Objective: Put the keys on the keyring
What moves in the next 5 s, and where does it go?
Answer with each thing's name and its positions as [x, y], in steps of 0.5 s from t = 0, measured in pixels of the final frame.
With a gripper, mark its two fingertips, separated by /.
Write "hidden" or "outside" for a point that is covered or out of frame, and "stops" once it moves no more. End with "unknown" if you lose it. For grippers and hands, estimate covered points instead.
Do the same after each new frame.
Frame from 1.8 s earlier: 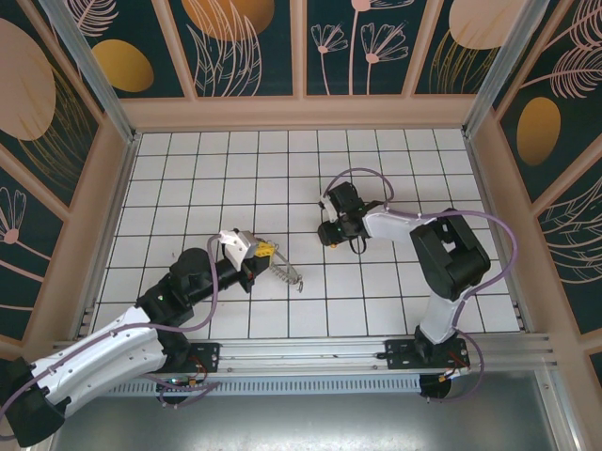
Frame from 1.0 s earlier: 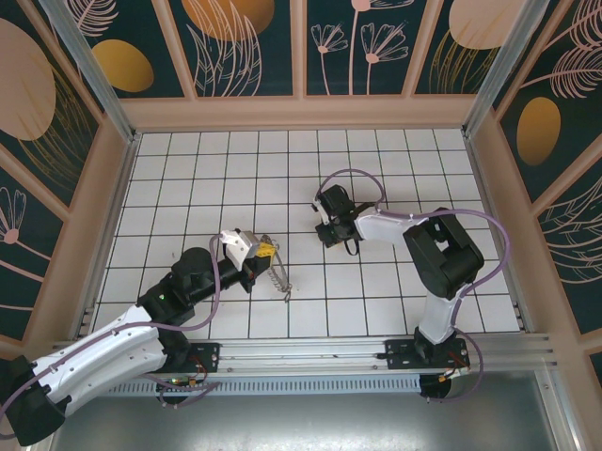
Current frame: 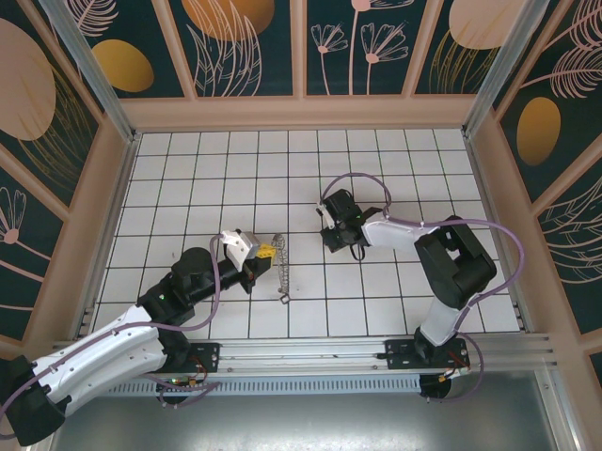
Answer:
key with yellow tag: hidden hidden [310, 237] [307, 252] [297, 262] [294, 259] [293, 257] stops
key with black tag: [285, 299] [284, 300] [286, 297] [290, 294] [306, 304] [309, 302] [303, 298] [298, 303] [294, 305] [302, 301] [306, 293]
robot's left gripper: [275, 250]/[275, 250] [275, 250]/[275, 250] [275, 249]/[275, 249] [277, 245]/[277, 245] [285, 255]/[285, 255] [286, 256]/[286, 256] [286, 255]/[286, 255] [286, 254]/[286, 254] [286, 254]/[286, 254] [283, 254]/[283, 254] [282, 251]/[282, 251]
robot's right gripper: [330, 238]/[334, 236] [333, 239]/[333, 239] [322, 234]/[322, 234] [304, 243]/[304, 243] [293, 259]/[293, 258] [291, 254]/[291, 254] [290, 251]/[290, 251] [291, 249]/[291, 248] stops

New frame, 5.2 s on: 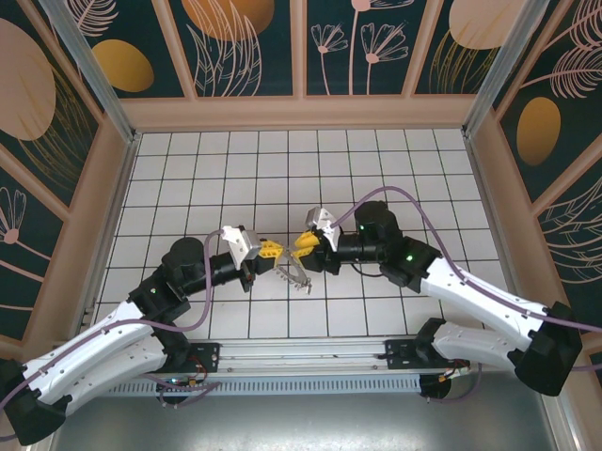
key with black tag: [308, 288] [295, 307] [283, 312] [288, 309] [293, 306] [294, 309] [276, 309] [282, 302] [288, 304] [280, 310] [275, 303]
robot's right gripper: [294, 254]/[296, 245] [294, 254]/[297, 239] [290, 261]/[291, 249] [291, 257]/[291, 256] [292, 254]/[292, 254] [291, 259]/[291, 255] [288, 262]/[288, 262] [289, 252]/[289, 252] [290, 255]/[290, 254] [288, 256]/[288, 256] [289, 251]/[289, 251]

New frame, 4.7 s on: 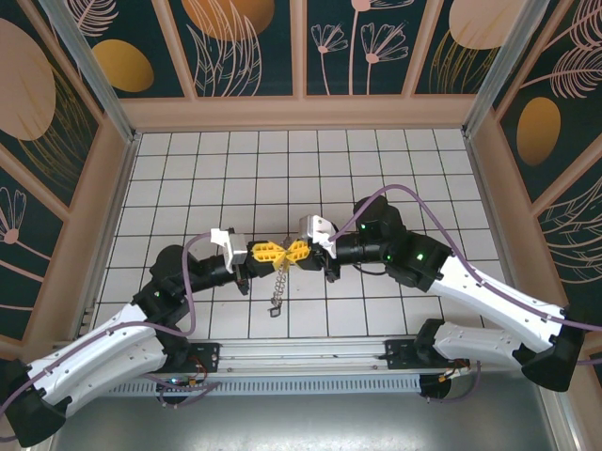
metal keyring holder with rings: [282, 270] [285, 263] [288, 261] stops
key with black tag: [275, 311] [275, 298] [283, 296] [292, 297] [301, 298] [299, 299] [294, 301] [292, 304] [296, 308] [298, 306] [300, 301]
robot's left gripper: [285, 252]/[285, 252] [286, 244]/[288, 250] [289, 250]/[289, 250] [288, 252]/[288, 252] [289, 239]/[292, 248] [292, 242]/[294, 248] [294, 243]/[296, 249] [296, 250]/[296, 250] [290, 249]/[290, 249] stops

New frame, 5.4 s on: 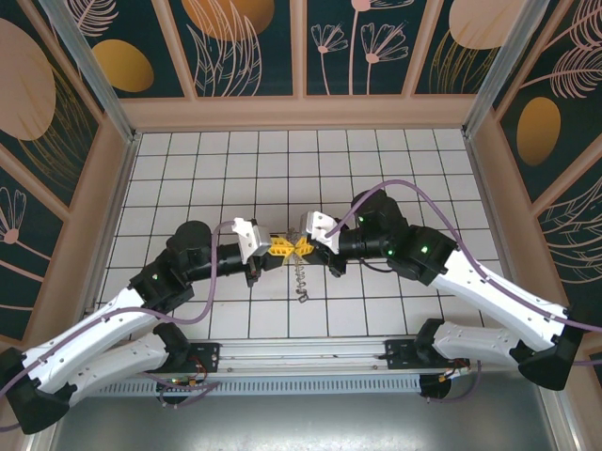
metal keyring holder with rings: [296, 260] [291, 264] [286, 267] [290, 266] [294, 264] [290, 266] [288, 261] stops
key with black tag: [303, 298] [296, 304] [289, 311] [301, 304] [312, 295] [300, 304] [294, 299] [298, 302] [300, 300] [293, 301] [290, 305]
robot's right gripper: [296, 251]/[296, 251] [295, 251]/[295, 249] [291, 254]/[291, 248] [292, 251]/[292, 251] [296, 250]/[296, 250] [297, 249]/[297, 248] [296, 248]/[296, 247] [295, 247]/[295, 247] [296, 247]/[296, 247] [300, 253]/[300, 253] [301, 268]/[304, 247]

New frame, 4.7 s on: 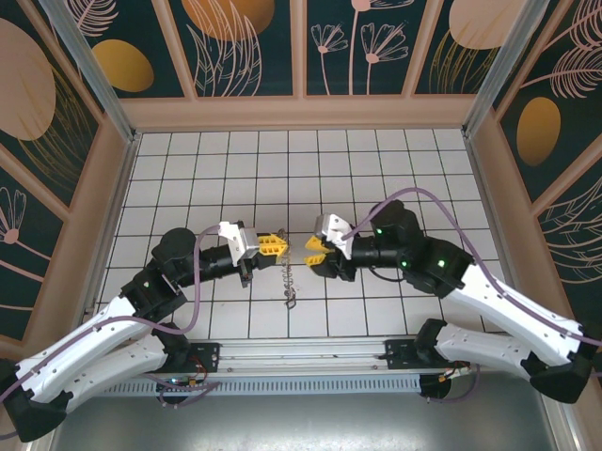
metal keyring holder with rings: [286, 263] [285, 265] [284, 266] [284, 266] [285, 264] [287, 264] [290, 266] [293, 269] [293, 268] [300, 263] [300, 266]
key with yellow tag: [284, 259] [288, 260] [291, 261] [292, 261] [289, 261] [287, 261] [292, 262] [297, 263] [299, 260] stops
robot's left gripper: [286, 245]/[286, 245] [287, 245]/[287, 245] [287, 246]/[287, 246] [284, 245]/[284, 245] [285, 247]/[285, 247] [285, 246]/[285, 246] [292, 254]/[292, 254] [293, 255]/[293, 255] [292, 245]/[294, 253] [291, 237]/[295, 250] [295, 244]/[298, 254]
robot's right gripper: [304, 260]/[307, 248] [298, 271]/[300, 249] [289, 261]/[290, 253] [292, 259]/[292, 258] [288, 259]/[288, 259] [300, 266]/[303, 249] [297, 261]/[299, 245] [294, 261]/[294, 252] [297, 255]/[297, 254] stops

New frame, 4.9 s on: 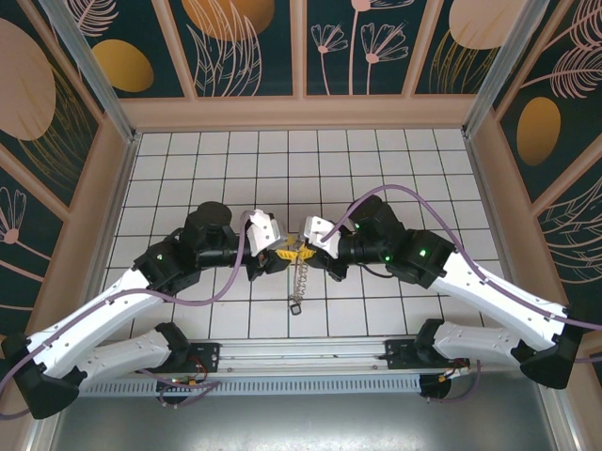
metal keyring holder with rings: [301, 266] [297, 266] [295, 267] [294, 270] [288, 270] [285, 270] [287, 269] [291, 269] stops
key with black tag: [295, 308] [299, 307] [299, 308] [288, 312] [277, 313] [281, 313] [286, 313] [291, 312] [296, 312] [296, 310] [302, 308]
robot's left gripper: [294, 242]/[297, 254] [297, 253]/[297, 253] [295, 252]/[295, 252] [293, 253]/[293, 253] stops
robot's right gripper: [301, 254]/[301, 254] [301, 255]/[301, 255] [298, 257]/[299, 251] [298, 256]/[298, 256] [298, 256]/[298, 256] [296, 255]/[296, 255] [293, 256]/[293, 256] [299, 270]/[302, 254] [297, 277]/[299, 254] [292, 265]/[292, 264] [299, 256]/[299, 256]

